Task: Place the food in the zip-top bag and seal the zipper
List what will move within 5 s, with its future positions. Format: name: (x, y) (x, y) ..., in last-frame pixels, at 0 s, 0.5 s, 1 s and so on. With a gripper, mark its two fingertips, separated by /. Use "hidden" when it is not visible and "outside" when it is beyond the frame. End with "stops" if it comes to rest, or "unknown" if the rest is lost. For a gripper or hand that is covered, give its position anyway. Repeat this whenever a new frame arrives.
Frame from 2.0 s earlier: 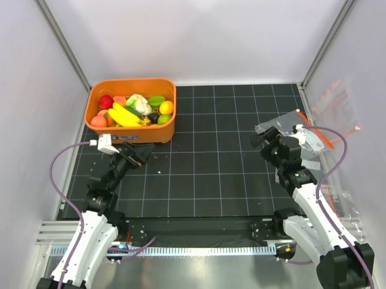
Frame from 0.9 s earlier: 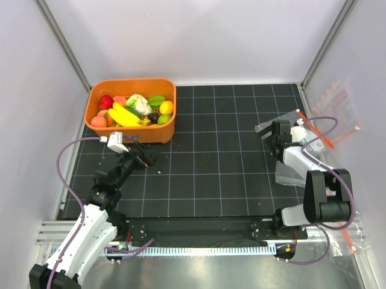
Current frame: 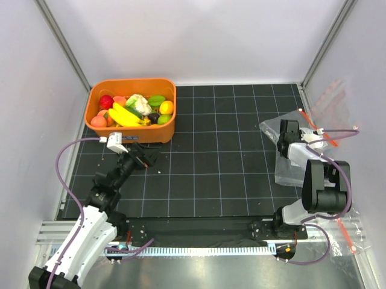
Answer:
clear zip-top bag with orange zipper: (297, 137) (246, 127) (204, 145) (205, 147) (206, 148) (206, 148) (208, 146) (210, 145) (205, 156) (183, 178) (177, 184)
robot's left gripper: (147, 150)/(160, 147) (154, 153)/(168, 150) (169, 156)/(186, 158) (166, 154)/(183, 156) (162, 152)/(180, 154) (161, 153)/(179, 154) (161, 153)/(179, 154) (160, 153)/(179, 155) (151, 148)/(170, 148) (148, 149)/(167, 148) (135, 156)/(156, 150)
robot's right gripper: (288, 142)/(288, 143) (249, 130)/(250, 130) (215, 147)/(223, 149) (220, 139)/(234, 142) (221, 142)/(241, 149) (227, 149)/(244, 161) (226, 157)/(227, 158) (229, 138)/(230, 138) (208, 153)/(208, 153) (212, 151)/(228, 148) (199, 162)/(215, 156)

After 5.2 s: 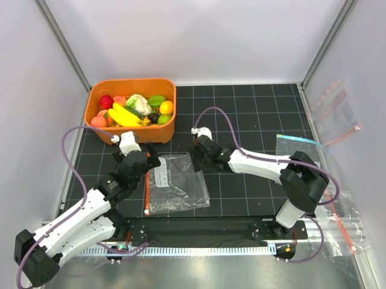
clear zip-top bag with orange zipper: (177, 184) (186, 176) (186, 175) (187, 175) (188, 175) (188, 175) (189, 173) (192, 172) (201, 176) (213, 182) (217, 186)
robot's left gripper: (134, 157)/(155, 152) (143, 160)/(163, 157) (151, 162)/(169, 159) (162, 166)/(173, 164) (156, 162)/(170, 158) (159, 167)/(166, 165) (167, 164)/(167, 164) (171, 159)/(171, 159) (180, 160)/(180, 160) (193, 165)/(193, 165) (194, 166)/(194, 166)
robot's right gripper: (196, 166)/(209, 161) (206, 161)/(207, 161) (207, 163)/(208, 163) (207, 163)/(208, 163) (207, 163)/(208, 162) (207, 163)/(208, 162) (207, 163)/(209, 162) (203, 155)/(217, 150) (192, 159)/(207, 154) (190, 157)/(205, 154) (195, 154)/(210, 153)

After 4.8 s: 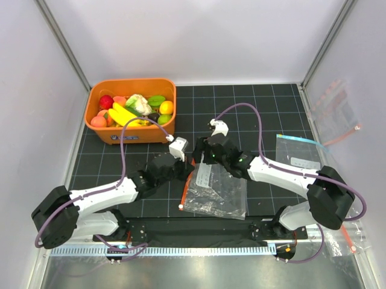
clear zip-top bag with orange zipper: (217, 186) (217, 186) (217, 186) (217, 186) (221, 187) (223, 185) (222, 182) (218, 178) (197, 158) (191, 157) (194, 160)
robot's left gripper: (194, 167)/(194, 167) (180, 157)/(182, 158) (152, 153)/(165, 150) (142, 153)/(157, 148) (141, 154)/(157, 149) (150, 156)/(167, 152) (176, 157)/(190, 159) (191, 165)/(194, 166) (180, 153)/(180, 153) (173, 154)/(173, 154) (178, 158)/(178, 158)
robot's right gripper: (193, 154)/(208, 153) (198, 157)/(215, 156) (188, 160)/(209, 156) (189, 163)/(208, 157) (201, 162)/(202, 162) (205, 159)/(205, 159) (199, 159)/(199, 159) (196, 158)/(196, 157) (188, 162)/(203, 156) (181, 169)/(197, 160) (187, 157)/(202, 151)

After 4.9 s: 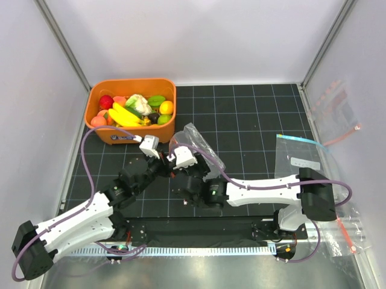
clear zip-top bag with orange zipper: (194, 160) (195, 160) (196, 160) (202, 160) (199, 161) (195, 162) (195, 162) (195, 161) (194, 160) (206, 159) (216, 156)
robot's left gripper: (177, 157)/(177, 157) (176, 157)/(176, 157) (175, 156)/(175, 156) (176, 156)/(176, 156) (176, 156)/(176, 156) (175, 156)/(175, 156) (176, 156)/(176, 156) (177, 156)/(177, 156) (178, 156)/(178, 156) (180, 159)/(180, 159) (187, 156)/(187, 156)
robot's right gripper: (184, 161)/(199, 154) (188, 158)/(203, 152) (191, 158)/(203, 153) (201, 153)/(212, 149) (194, 157)/(208, 151) (188, 165)/(199, 159) (176, 173)/(187, 166) (178, 171)/(188, 165) (180, 167)/(186, 164) (198, 155)/(198, 155) (227, 142)/(228, 142)

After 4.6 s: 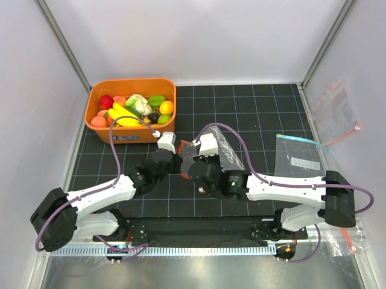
clear zip-top bag with orange zipper: (211, 158) (218, 155) (225, 152) (229, 150) (230, 150) (228, 150) (229, 152) (228, 152) (226, 150) (221, 150) (215, 154)
yellow banana bunch: (125, 117) (125, 117) (125, 117) (125, 117) (125, 117) (125, 117) (126, 117) (127, 116) (132, 108) (168, 130) (185, 146)
robot's left gripper: (182, 159)/(182, 159) (192, 152)/(192, 152) (189, 158)/(197, 160) (175, 152)/(194, 156) (138, 139)/(159, 132) (115, 112)/(136, 99) (113, 119)/(132, 108) (120, 119)/(132, 111) (121, 107)/(133, 98) (164, 130)/(176, 125) (180, 141)/(192, 143)
robot's right gripper: (205, 151)/(206, 151) (233, 141)/(234, 141) (225, 145)/(226, 145) (226, 142)/(227, 142) (223, 143)/(224, 143) (223, 142)/(224, 142) (226, 142)/(227, 142) (225, 142)/(226, 142) (225, 142)/(226, 142) (223, 142)/(223, 142) (211, 149)/(212, 149)

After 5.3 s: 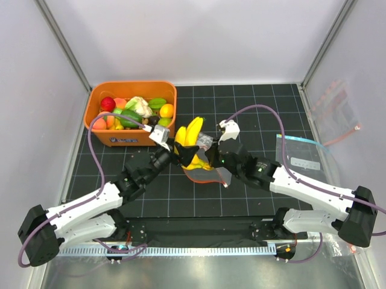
clear zip-top bag with orange zipper: (208, 158) (202, 156) (207, 153) (217, 152) (223, 151) (237, 146) (247, 143) (247, 144) (247, 145) (239, 146) (213, 147)
yellow banana bunch: (191, 145) (194, 146) (199, 149) (211, 157) (218, 160) (230, 155) (239, 152) (240, 152) (240, 152) (235, 154) (210, 157)
robot's left gripper: (185, 139)/(198, 145) (191, 140)/(203, 153) (194, 141)/(205, 156) (192, 140)/(207, 158) (185, 134)/(203, 147) (186, 140)/(205, 146) (201, 148)/(213, 152) (207, 155)/(217, 158) (217, 156)/(224, 159) (220, 156)/(220, 156) (208, 145)/(208, 145)
robot's right gripper: (207, 153)/(207, 152) (203, 148)/(203, 148) (207, 142)/(208, 142) (211, 141)/(212, 141) (217, 143)/(218, 143) (236, 139)/(236, 139) (247, 135)/(248, 135) (250, 134)/(251, 134) (249, 135)/(249, 135) (246, 135)/(246, 135) (238, 135)/(239, 135)

